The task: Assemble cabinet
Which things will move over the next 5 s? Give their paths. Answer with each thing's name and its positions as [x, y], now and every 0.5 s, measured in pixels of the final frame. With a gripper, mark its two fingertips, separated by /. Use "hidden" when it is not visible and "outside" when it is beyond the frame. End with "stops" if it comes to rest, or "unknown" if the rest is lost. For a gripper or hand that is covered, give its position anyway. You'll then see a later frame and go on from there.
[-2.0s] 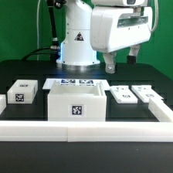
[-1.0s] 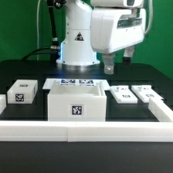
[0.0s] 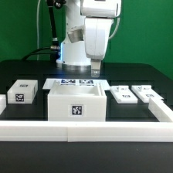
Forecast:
white open cabinet body: [77, 102] [77, 102] [77, 102] [77, 102] [78, 102] [79, 101] [76, 100] [91, 105] [96, 107] [120, 110] [135, 110]
gripper: [96, 76]/[99, 68] [93, 76]/[95, 67] [86, 81]/[85, 72] [87, 94]/[86, 83] [86, 93]/[86, 85] [86, 89]/[86, 89] [86, 89]/[86, 89] [98, 93]/[98, 92] [103, 94]/[102, 93] [124, 98]/[124, 97] [139, 98]/[139, 97]

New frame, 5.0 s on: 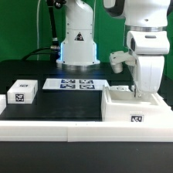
white cabinet door with handle: [147, 94] [147, 94] [147, 94] [147, 94] [147, 94] [147, 94] [147, 94] [147, 94] [147, 94] [147, 94] [146, 91]
gripper: [139, 98]/[139, 97] [140, 101]/[137, 94] [141, 104]/[135, 92] [140, 88]/[134, 78] [141, 75]/[137, 67] [150, 79]/[145, 72] [155, 84]/[148, 77] [152, 93]/[146, 84] [150, 92]/[146, 86] [147, 90]/[146, 90] [147, 90]/[146, 89]

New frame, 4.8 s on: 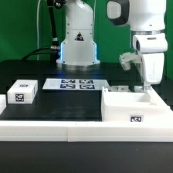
white cabinet door with handle: [148, 95] [142, 85] [136, 79] [136, 80] [136, 81] [136, 82] [137, 82] [137, 82] [137, 84] stops
gripper: [147, 90]/[146, 90] [146, 81]/[145, 80] [134, 74]/[134, 73] [135, 75]/[134, 74] [134, 76]/[134, 76] [135, 76]/[135, 76] [136, 77]/[135, 76] [135, 77]/[135, 76] [135, 78]/[135, 77] stops

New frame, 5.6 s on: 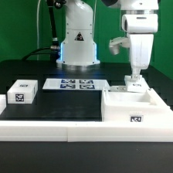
white cabinet door with handle: [137, 84] [137, 84] [138, 87] [139, 89] [141, 93] [143, 97] [144, 98] stops
gripper: [136, 79]/[136, 78] [136, 78]/[136, 78] [137, 82]/[136, 81] [138, 83]/[137, 82] [140, 87]/[139, 86] [142, 91]/[141, 91] [142, 93]/[141, 92] [142, 96]/[140, 89] [143, 99]/[139, 87] [130, 77]/[127, 68] [130, 78]/[128, 69]

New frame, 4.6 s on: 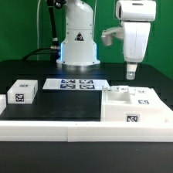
white cabinet door with handle: [124, 95] [124, 95] [124, 95] [124, 95] [124, 95] [124, 95] [124, 95] [122, 87] [118, 83] [114, 83] [110, 82]
gripper: [130, 77]/[128, 69] [130, 78]/[128, 70] [128, 80]/[122, 72] [130, 86]/[124, 77] [127, 91]/[122, 82] [125, 94]/[122, 87] [124, 91]/[123, 90] [123, 88]/[122, 87] [115, 73]/[115, 73] [110, 74]/[110, 74] [110, 76]/[110, 75]

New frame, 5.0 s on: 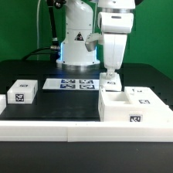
white open cabinet body: [133, 110] [133, 111] [134, 111] [134, 111] [134, 111] [134, 111] [134, 111] [135, 111] [136, 111] [137, 111] [138, 111]
white cabinet door with handle: [144, 99] [144, 99] [144, 99] [145, 99] [145, 99] [145, 99] [145, 99] [146, 100] [147, 100] [148, 100] [149, 100]
white cabinet door with handle: [110, 82] [112, 83] [112, 83] [112, 83] [112, 84] [112, 85] [112, 85] [116, 91] [119, 95] [122, 97] [123, 99]
gripper: [110, 76]/[110, 75] [111, 77]/[111, 77] [113, 77]/[113, 76] [111, 77]/[111, 76] [111, 77]/[111, 76] [111, 79]/[111, 78] [111, 79]/[110, 78] [115, 86]/[114, 85] [116, 87]/[115, 86] [122, 93]/[122, 92] [123, 95]/[121, 92]

